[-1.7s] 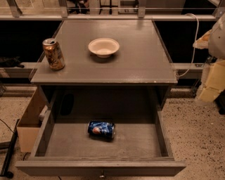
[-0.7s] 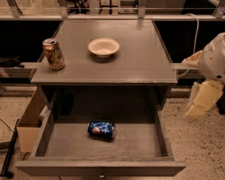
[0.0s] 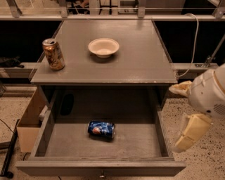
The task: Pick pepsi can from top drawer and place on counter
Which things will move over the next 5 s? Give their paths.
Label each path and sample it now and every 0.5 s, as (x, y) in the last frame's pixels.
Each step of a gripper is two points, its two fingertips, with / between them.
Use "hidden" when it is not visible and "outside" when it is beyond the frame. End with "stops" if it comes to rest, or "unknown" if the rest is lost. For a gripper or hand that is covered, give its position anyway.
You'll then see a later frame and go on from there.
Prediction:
robot gripper: (173, 150)/(169, 89) (155, 159)/(161, 103) (143, 161)/(158, 111) (135, 160)/(156, 115) (125, 161)/(147, 116) (114, 151)/(142, 110) (104, 145)/(135, 106) (97, 143)/(128, 106) (94, 148)/(124, 110) (92, 150)/(120, 112) (91, 143)/(117, 107)

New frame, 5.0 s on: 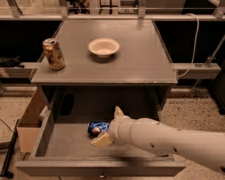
blue pepsi can: (101, 129) (101, 129) (101, 129) (101, 129) (101, 129) (99, 131) (98, 130) (98, 130) (98, 130) (101, 125) (109, 116)
robot gripper: (91, 143)/(117, 107) (94, 144)/(119, 107) (94, 146)/(118, 109) (91, 147)/(115, 111) (88, 148)/(111, 111) (90, 139)/(104, 117) (92, 135)/(101, 121) (92, 134)/(100, 122) (92, 135)/(100, 122) (95, 130)/(103, 117) (104, 121)/(112, 107)

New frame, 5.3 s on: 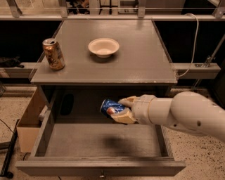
blue pepsi can: (115, 110) (130, 96) (140, 76) (138, 74) (133, 68) (132, 63) (134, 59) (135, 60) (135, 60) (136, 60) (139, 60)
robot gripper: (111, 116)/(118, 102) (126, 101)/(133, 87) (136, 79)/(144, 65) (134, 77)/(142, 63) (129, 71)/(137, 57) (128, 65)/(134, 52) (130, 62)/(136, 49) (131, 63)/(136, 50) (132, 63)/(137, 51) (132, 64)/(138, 49) (132, 65)/(141, 43)

